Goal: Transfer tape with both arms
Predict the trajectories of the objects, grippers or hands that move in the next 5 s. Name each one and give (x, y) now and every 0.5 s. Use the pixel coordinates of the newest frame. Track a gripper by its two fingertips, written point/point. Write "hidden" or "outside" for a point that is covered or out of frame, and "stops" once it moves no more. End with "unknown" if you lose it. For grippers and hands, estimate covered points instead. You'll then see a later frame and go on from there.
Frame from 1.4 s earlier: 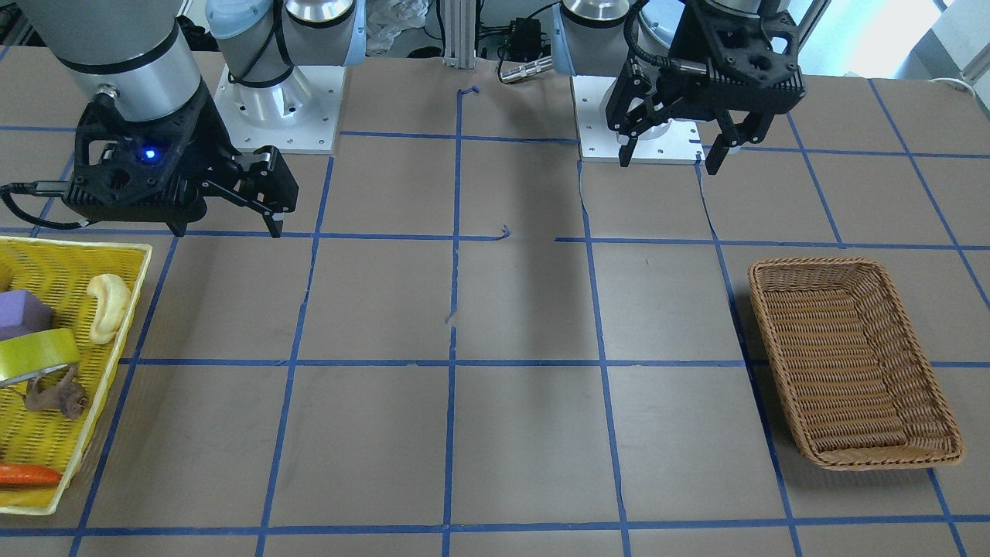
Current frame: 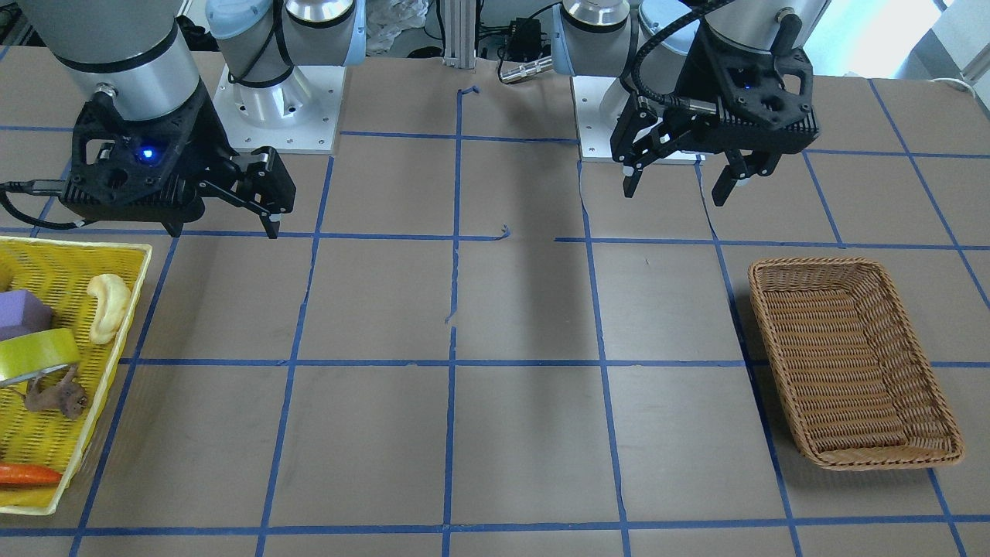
yellow tape roll: (36, 356) (36, 356) (36, 356) (36, 356) (39, 363) (42, 370) (43, 373) (43, 373) (43, 373) (40, 378) (41, 394)
robot's right gripper: (273, 232)/(186, 231) (276, 232)/(189, 231) (276, 229)/(190, 228) (262, 223)/(176, 227) (160, 182)/(75, 179) (43, 160)/outside outside outside (51, 361)/outside (74, 378)/(31, 377) (71, 386)/(55, 386)

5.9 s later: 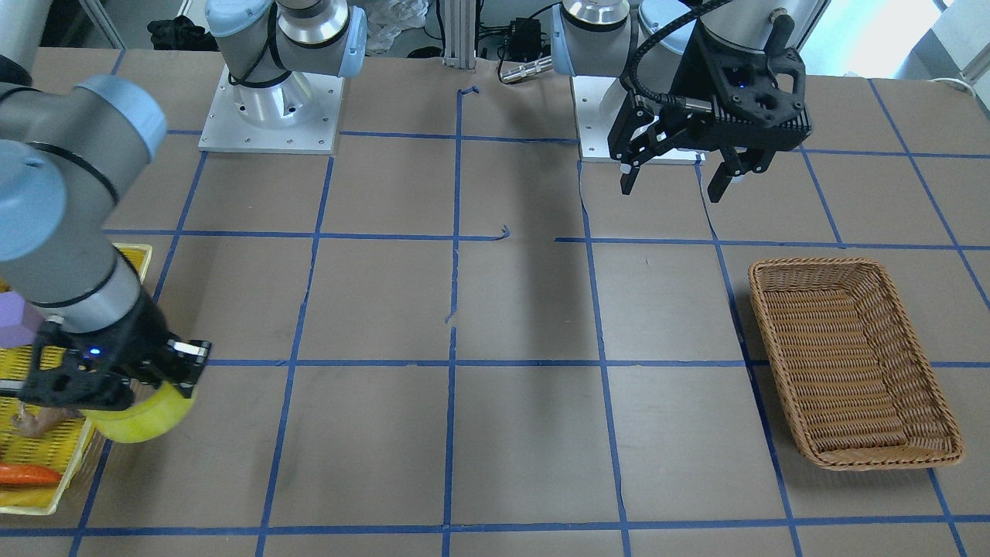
yellow tape roll: (138, 404) (353, 411) (404, 431) (439, 452) (448, 455) (447, 452) (447, 452) (447, 452) (447, 452) (470, 450) (553, 442)
robot's left gripper: (707, 198)/(627, 191) (708, 198)/(628, 190) (711, 198)/(631, 190) (714, 197)/(634, 190) (718, 199)/(637, 193) (724, 274)/(638, 271) (589, 388)/(511, 384) (534, 453)/(466, 449) (503, 456)/(444, 450) (488, 452)/(458, 449) (552, 452)/(537, 451)
robot's right gripper: (185, 390)/(168, 389) (393, 394)/(379, 393) (462, 428)/(448, 428) (479, 436)/(459, 437) (471, 417)/(407, 419) (361, 298)/(288, 288) (316, 215)/(235, 209) (314, 211)/(232, 207) (319, 223)/(236, 220) stops

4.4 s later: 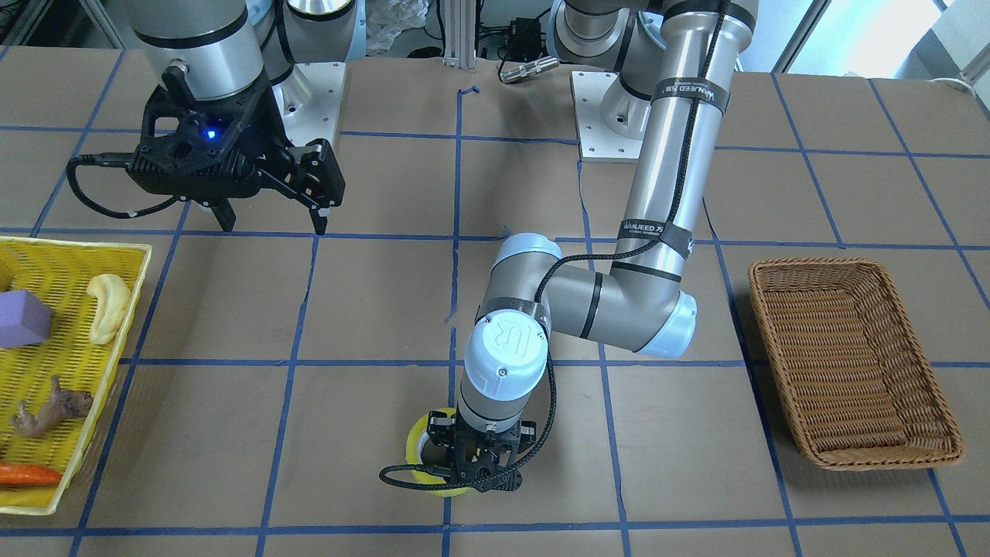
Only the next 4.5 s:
yellow tape roll: (447, 452) (530, 444) (615, 431) (703, 406) (790, 382) (846, 367) stops
robot's left gripper: (496, 451)/(449, 447) (509, 452)/(495, 452) (703, 425)/(688, 424) (891, 374)/(877, 372) (894, 368)/(882, 365) (884, 375)/(862, 370) (907, 377)/(844, 358) (837, 358)/(768, 335) (756, 303)/(682, 290) (718, 244)/(642, 235)

